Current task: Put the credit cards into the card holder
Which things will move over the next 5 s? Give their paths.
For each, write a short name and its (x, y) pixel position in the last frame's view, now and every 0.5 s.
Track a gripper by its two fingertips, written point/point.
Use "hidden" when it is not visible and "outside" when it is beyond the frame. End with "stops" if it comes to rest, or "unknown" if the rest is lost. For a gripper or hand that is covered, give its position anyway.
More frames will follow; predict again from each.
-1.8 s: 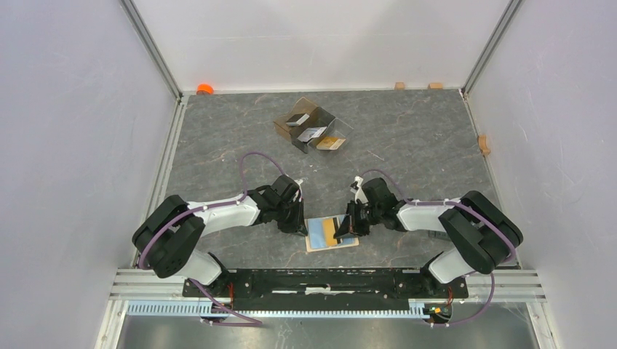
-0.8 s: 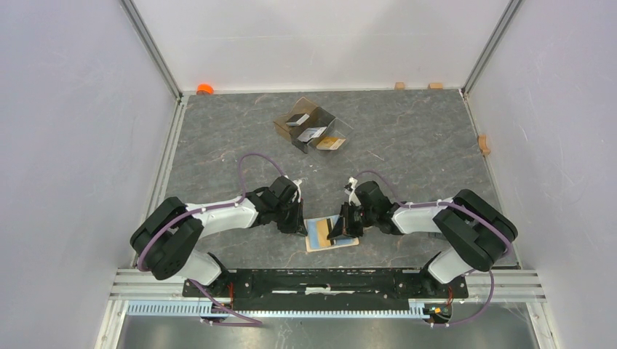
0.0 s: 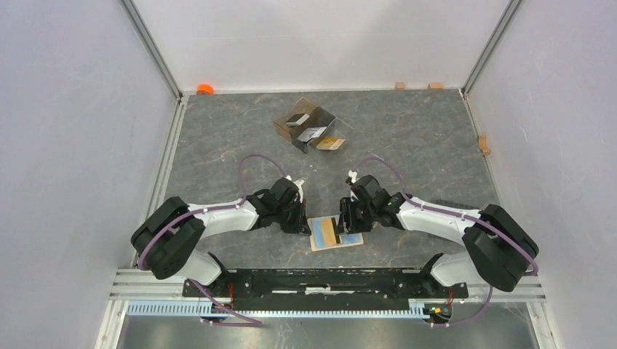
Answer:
robot's left gripper: (310, 233)/(310, 233) (310, 233)/(310, 233) (311, 233)/(311, 233) (294, 221)/(310, 223) (310, 162)/(333, 167) (323, 141)/(344, 150) (329, 145)/(346, 159) (333, 144)/(348, 158) (334, 144)/(348, 156) (338, 143)/(346, 150) (340, 143)/(343, 146)
robot's right gripper: (338, 232)/(347, 231) (336, 234)/(341, 233) (325, 234)/(328, 233) (339, 207)/(348, 205) (366, 175)/(384, 174) (372, 178)/(392, 178) (370, 182)/(390, 182) (370, 184)/(389, 184) (369, 186)/(387, 186) stops

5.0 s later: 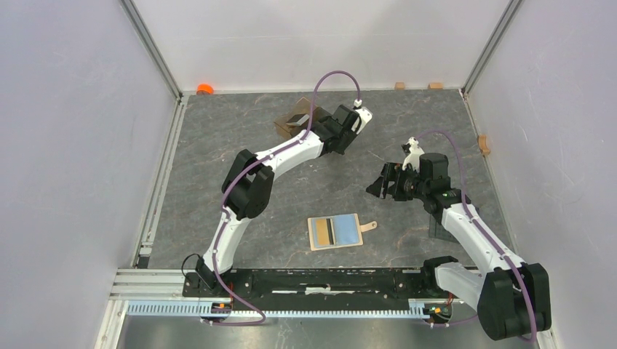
gold card with black stripe: hidden hidden (331, 144) (333, 144) (333, 144) hidden hidden hidden hidden (333, 144) (333, 167)
robot's left gripper: (340, 143)/(343, 146) (338, 141)/(339, 142) (334, 135)/(334, 135) (321, 136)/(321, 136) (328, 140)/(329, 141) (324, 142)/(339, 152) (325, 150)/(342, 161) (329, 150)/(346, 160) (333, 150)/(341, 155) (332, 141)/(332, 141) (324, 145)/(324, 145)
robot's right gripper: (368, 189)/(385, 190) (368, 189)/(385, 190) (367, 188)/(385, 189) (366, 167)/(384, 166) (366, 168)/(384, 166) (366, 170)/(384, 168) (366, 172)/(384, 170) (366, 173)/(383, 171) (366, 174)/(383, 173) (366, 174)/(384, 172) (364, 175)/(380, 166)

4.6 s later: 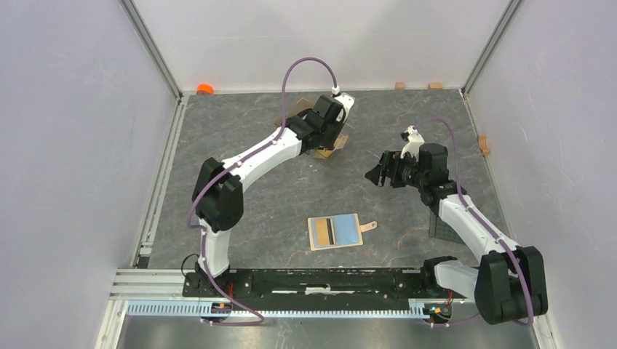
gold card with black stripe: (333, 144) (333, 177) (334, 210) (337, 209) (340, 200) (340, 202) (336, 213) (330, 225) (328, 228) stops
robot's left gripper: (330, 138)/(330, 138) (328, 162)/(328, 162) (333, 205)/(333, 205) (327, 203)/(337, 211) (329, 207)/(336, 211) (342, 212)/(342, 212) (333, 217)/(333, 217) (332, 231)/(332, 231) (329, 237)/(329, 237) stops
robot's right gripper: (367, 174)/(385, 172) (361, 180)/(375, 168) (340, 217)/(346, 204) (342, 220)/(342, 220) (343, 210)/(343, 210) (342, 217)/(343, 215) (361, 217)/(376, 213) (369, 225)/(378, 223) (371, 223)/(371, 223) (373, 224)/(373, 224) (376, 225)/(376, 225)

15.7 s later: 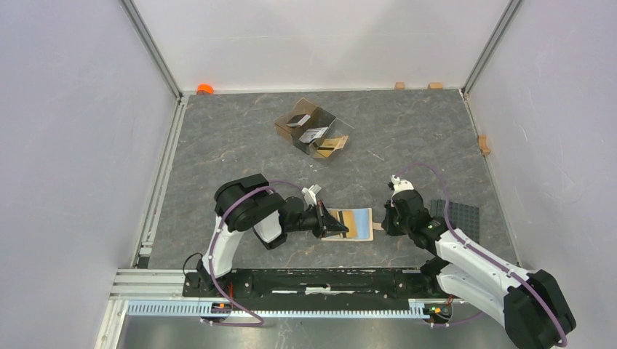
gold card with black stripe: (346, 225) (353, 227) (357, 227) (360, 227) (359, 227) (351, 227) (343, 226) (342, 226) (345, 226) (348, 226) (354, 224)
robot's left gripper: (349, 231)/(349, 231) (355, 233)/(355, 233) (359, 233)/(359, 233) (362, 233)/(362, 233) (361, 234)/(361, 234) (351, 233)/(357, 233) (338, 232)/(351, 233) (328, 229)/(343, 231) (334, 227)/(344, 228) (341, 227)/(349, 228) (345, 226)/(353, 227)

